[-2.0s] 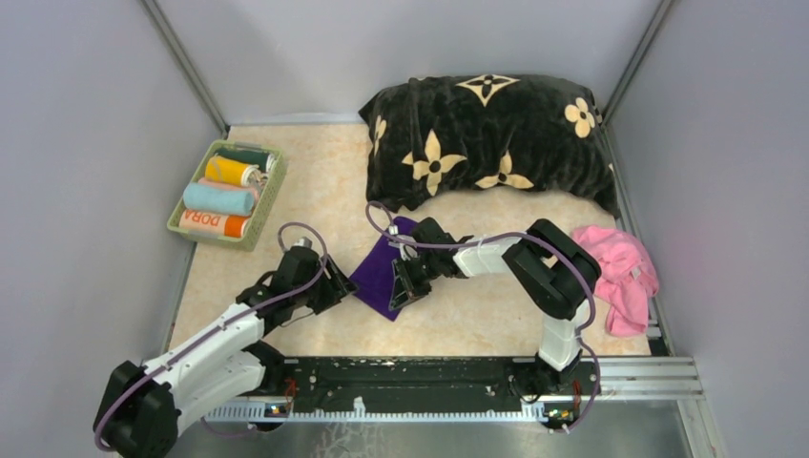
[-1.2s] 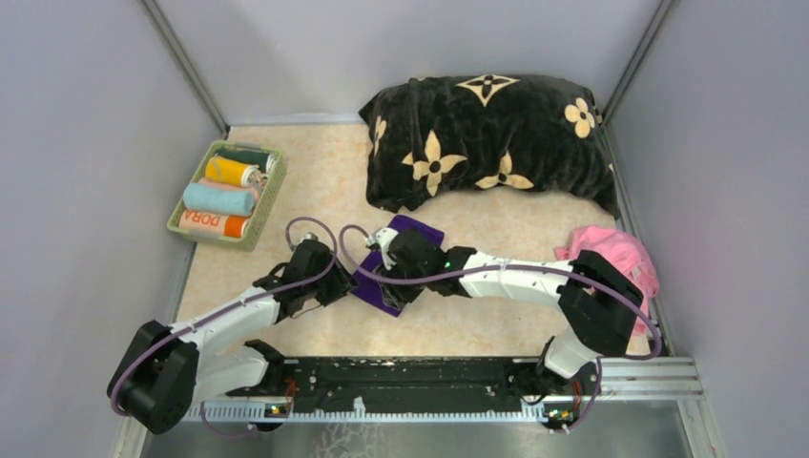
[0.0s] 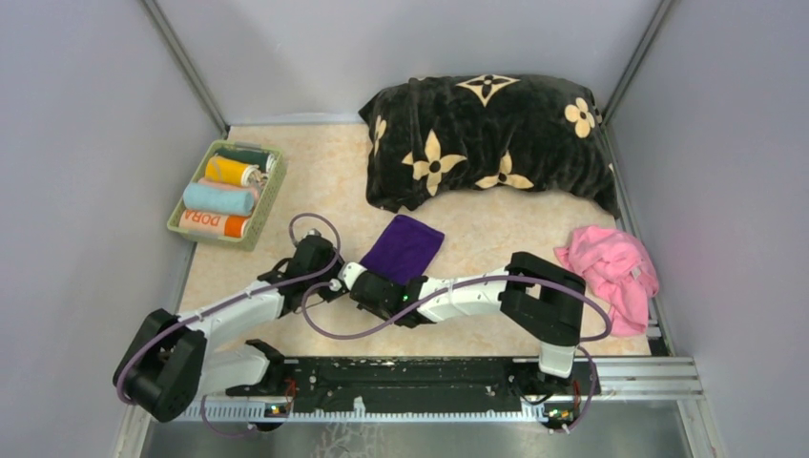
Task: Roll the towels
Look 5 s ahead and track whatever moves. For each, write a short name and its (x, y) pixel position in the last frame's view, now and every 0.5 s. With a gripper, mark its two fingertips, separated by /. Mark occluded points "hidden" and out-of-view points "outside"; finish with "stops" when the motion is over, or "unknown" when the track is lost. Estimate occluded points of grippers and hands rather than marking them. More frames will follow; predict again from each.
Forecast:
purple towel: (394, 261) (395, 266) (391, 273) (395, 274) (397, 272) (396, 270) (396, 268) (395, 270) (391, 276) stops
robot's left gripper: (349, 288)/(360, 281) (337, 292)/(355, 281) (332, 294)/(351, 281) (345, 299)/(362, 288) (353, 292)/(366, 283) (354, 291)/(367, 282) (355, 290)/(369, 281) (349, 290)/(367, 278) (338, 293)/(356, 280) (343, 297)/(361, 285) (353, 289)/(367, 280)
robot's right gripper: (384, 306)/(386, 301) (377, 316)/(378, 315) (381, 310)/(382, 310) (388, 309)/(389, 309) (391, 301)/(399, 299) (383, 311)/(393, 297) (387, 311)/(395, 297) (388, 305)/(389, 304) (380, 308)/(381, 307) (379, 310)/(380, 310) (386, 300)/(393, 296)

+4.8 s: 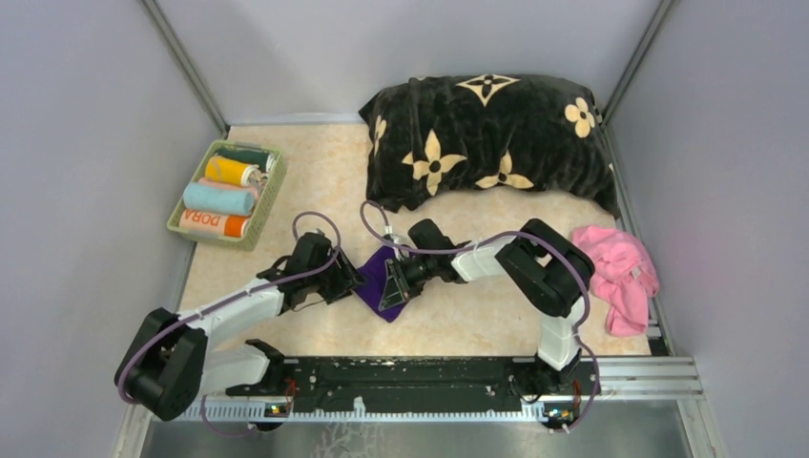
purple towel: (389, 280) (390, 279) (391, 277) (391, 275) (391, 272) (381, 286) (377, 292) (376, 292) stops
robot's left gripper: (351, 291)/(365, 281) (355, 289)/(368, 279) (355, 288)/(369, 279) (355, 288)/(369, 278) (348, 288)/(365, 276) (336, 293)/(353, 279) (340, 303)/(355, 290) (346, 297)/(359, 286) (346, 297)/(359, 286) (346, 295)/(361, 282) (332, 286)/(350, 271)
robot's right gripper: (380, 309)/(382, 308) (384, 305)/(397, 293) (376, 308)/(388, 291) (384, 310)/(392, 296) (386, 299)/(387, 297) (374, 313)/(376, 311) (374, 314)/(375, 313) (379, 302)/(390, 292) (372, 315)/(382, 296) (378, 313)/(382, 303) (372, 308)/(375, 304)

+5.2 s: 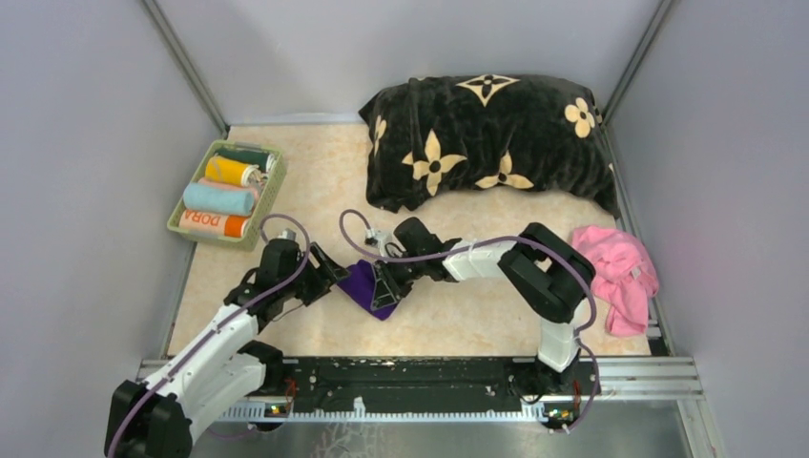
purple towel: (372, 290) (373, 295) (373, 293) (372, 291) (369, 289) (364, 290) (361, 290) (361, 290) (362, 287) (362, 281) (362, 276)
robot's left gripper: (330, 288)/(348, 273) (342, 292)/(357, 279) (344, 290)/(357, 279) (344, 290)/(357, 279) (343, 290)/(358, 277) (340, 293)/(356, 276) (348, 303)/(361, 286) (353, 298)/(364, 282) (356, 295)/(367, 279) (362, 291)/(370, 280) (358, 280)/(364, 272)
robot's right gripper: (372, 309)/(375, 306) (374, 311)/(377, 310) (384, 304)/(398, 292) (376, 319)/(387, 296) (384, 310)/(387, 302) (372, 311)/(375, 306) (370, 312)/(373, 309) (371, 310)/(374, 309) (373, 309)/(375, 309) (374, 308)/(376, 308) (385, 302)/(397, 299)

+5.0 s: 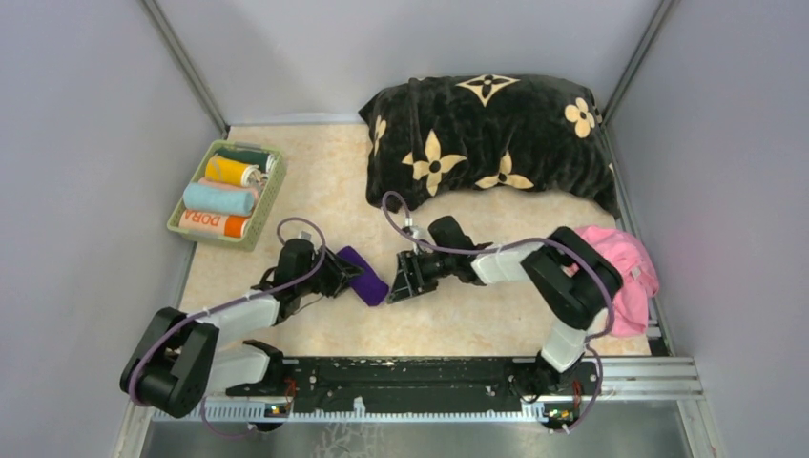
purple towel: (362, 276) (304, 232) (246, 188) (224, 169) (226, 176) (223, 181) stops
robot's left gripper: (357, 278)/(362, 270) (305, 216)/(310, 207) (228, 173)/(231, 162) (223, 170)/(224, 159) (224, 184)/(226, 171) (215, 192)/(220, 176) (210, 195)/(218, 172) (201, 194)/(211, 167) (193, 196)/(209, 168) (250, 203)/(283, 193) (221, 219)/(260, 211)
robot's right gripper: (388, 299)/(400, 296) (410, 283)/(430, 272) (420, 278)/(442, 267) (421, 278)/(444, 267) (422, 277)/(445, 267) (423, 279)/(446, 268) (424, 281)/(447, 270) (423, 281)/(446, 270) (427, 270)/(453, 260) (465, 231)/(504, 229) (536, 214)/(582, 224)

